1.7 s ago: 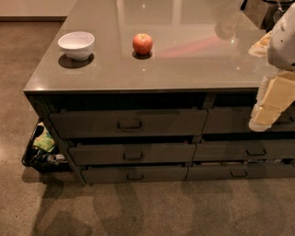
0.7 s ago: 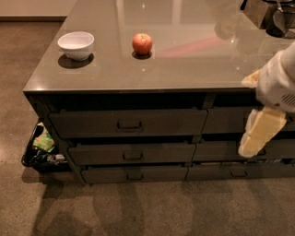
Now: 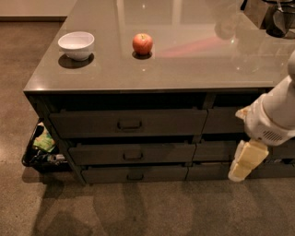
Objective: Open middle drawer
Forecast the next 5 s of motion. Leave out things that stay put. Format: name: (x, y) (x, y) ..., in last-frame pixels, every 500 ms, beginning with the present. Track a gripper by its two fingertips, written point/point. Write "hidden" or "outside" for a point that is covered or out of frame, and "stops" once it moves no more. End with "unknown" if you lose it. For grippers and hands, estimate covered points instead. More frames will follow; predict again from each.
robot gripper: (235, 178)/(237, 114) (228, 189)/(237, 128) (223, 195)/(233, 136) (215, 200)/(223, 145) (200, 210)/(206, 159) (186, 215)/(198, 167) (180, 214)/(195, 167) (173, 208)/(189, 162) (159, 194)/(170, 152) (158, 193)/(169, 152) (156, 190)/(168, 150)

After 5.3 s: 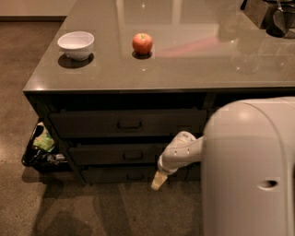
robot gripper: (154, 188)/(168, 148) (157, 183)/(170, 145) (160, 185)/(172, 147) (163, 188)/(176, 150) (165, 191)/(179, 154) (166, 194)/(181, 157) (165, 192)/(181, 155) (163, 190)/(178, 154) (160, 188)/(175, 151) (159, 186)/(174, 150) (156, 182)/(171, 146)

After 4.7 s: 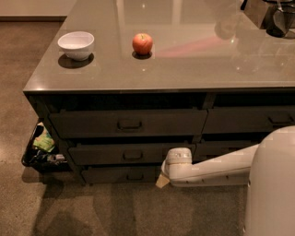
robot gripper: (159, 186)/(174, 149) (155, 181)/(170, 144) (151, 175)/(166, 141) (149, 170)/(163, 140) (150, 166)/(161, 144) (153, 158)/(157, 152) (154, 157)/(156, 153) (154, 157)/(156, 153) (155, 159)/(157, 154) (155, 161)/(157, 156) (155, 162)/(157, 158)

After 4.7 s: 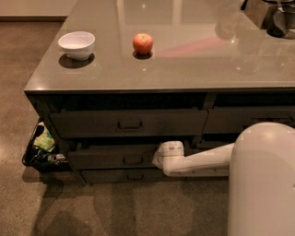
robot gripper: (155, 161)/(157, 157) (155, 162)/(157, 158) (155, 163)/(157, 159) (155, 164)/(157, 160) (154, 165)/(157, 161) (154, 167)/(157, 163) (155, 168)/(157, 164) (155, 168)/(157, 164) (153, 173)/(161, 158) (151, 180)/(166, 148) (150, 182)/(167, 144)

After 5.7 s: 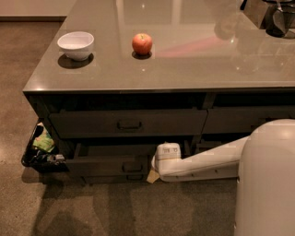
robot gripper: (150, 181)/(165, 142) (150, 181)/(165, 141) (150, 181)/(165, 140) (150, 180)/(165, 139) (152, 175)/(162, 146) (154, 165)/(158, 155) (155, 161)/(157, 158) (155, 161)/(157, 158) (156, 157)/(158, 154) (157, 152)/(159, 149) (157, 151)/(159, 147)

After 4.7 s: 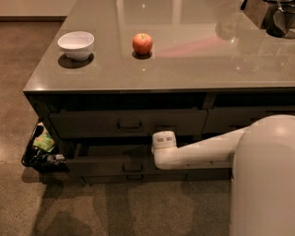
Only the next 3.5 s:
dark gray drawer: (131, 159) (131, 159) (131, 159) (131, 164) (131, 167) (131, 170) stops
robot gripper: (157, 151)/(159, 147) (158, 151)/(159, 147) (160, 154)/(162, 151) (162, 158)/(164, 155) (164, 162)/(165, 159) (166, 167)/(168, 163) (165, 172)/(170, 160) (164, 176)/(172, 156)

